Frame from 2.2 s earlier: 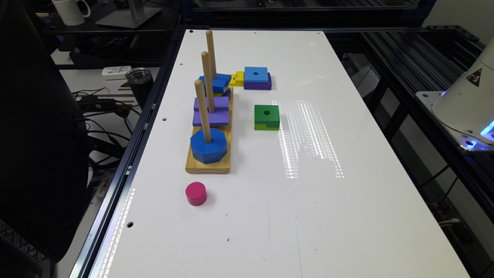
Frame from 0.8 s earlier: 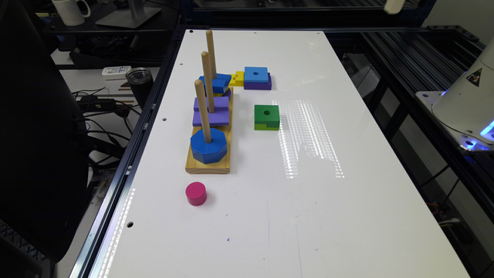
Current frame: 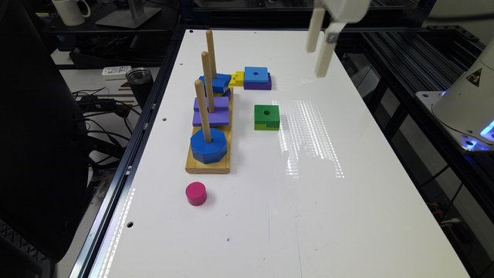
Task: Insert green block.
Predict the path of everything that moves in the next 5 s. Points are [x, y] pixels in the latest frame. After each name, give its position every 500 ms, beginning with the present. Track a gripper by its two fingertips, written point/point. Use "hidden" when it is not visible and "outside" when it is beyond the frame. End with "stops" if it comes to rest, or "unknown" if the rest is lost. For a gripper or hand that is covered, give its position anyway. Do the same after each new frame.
white robot gripper: [320, 75]/[311, 50] [286, 101]/[280, 75] [276, 109]/[271, 83] [275, 110]/[270, 83] [275, 112]/[271, 85] [273, 121]/[269, 95] [272, 131]/[269, 105] [271, 136]/[269, 113] stops

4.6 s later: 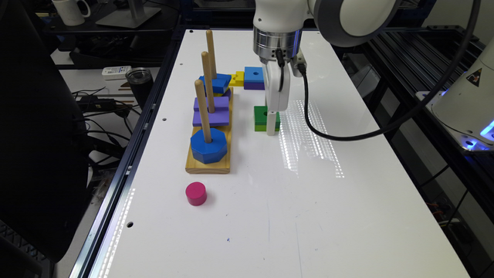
two-tone green block: [267, 118] [267, 118] [267, 118] [267, 117] [267, 108] [270, 88] [272, 69] [275, 47] [277, 28] [278, 23] [278, 19]
white robot gripper: [271, 134]/[269, 116] [271, 134]/[269, 116] [271, 134]/[269, 116] [271, 132]/[268, 114] [270, 123]/[268, 105] [273, 104]/[270, 86] [276, 86]/[272, 67] [279, 64]/[275, 46] [282, 46]/[276, 28] [282, 41]/[277, 23] [283, 37]/[277, 19]

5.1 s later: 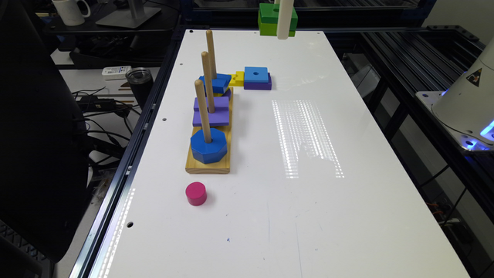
two-tone green block: [278, 19] [278, 20] [278, 21] [272, 25] [258, 33] [240, 41] [221, 50] [212, 54] [206, 57] stops
white robot gripper: [283, 37]/[277, 19] [283, 38]/[277, 20] [283, 39]/[277, 21] [277, 43]/[272, 25] [262, 52]/[259, 32] [244, 61]/[242, 41] [226, 71]/[225, 49] [217, 75]/[217, 53] [210, 79]/[212, 56] stops

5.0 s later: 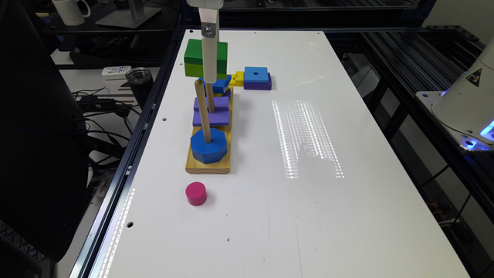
two-tone green block: [206, 59] [205, 59] [204, 62] [203, 66] stops
white robot gripper: [210, 81]/[212, 58] [209, 82]/[211, 59] [208, 84]/[211, 61] [208, 88]/[210, 64] [208, 89]/[210, 66] stops

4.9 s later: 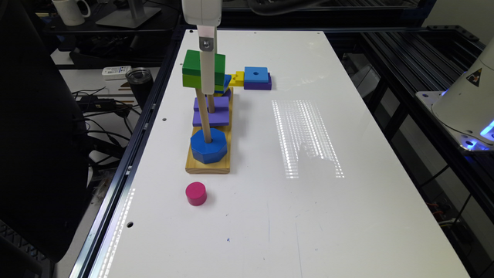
two-tone green block: [204, 69] [204, 69] [203, 70] [201, 70] [198, 72] [197, 77] [197, 80] [197, 80] [198, 88] [201, 106] [204, 125]
white robot gripper: [208, 92]/[210, 69] [208, 92]/[210, 69] [208, 93]/[210, 69] [205, 93]/[207, 69] [203, 93]/[205, 70] [201, 98]/[204, 75] [201, 102]/[203, 79] [201, 102]/[203, 79] [201, 103]/[203, 78] [201, 105]/[204, 77] [201, 108]/[205, 76]

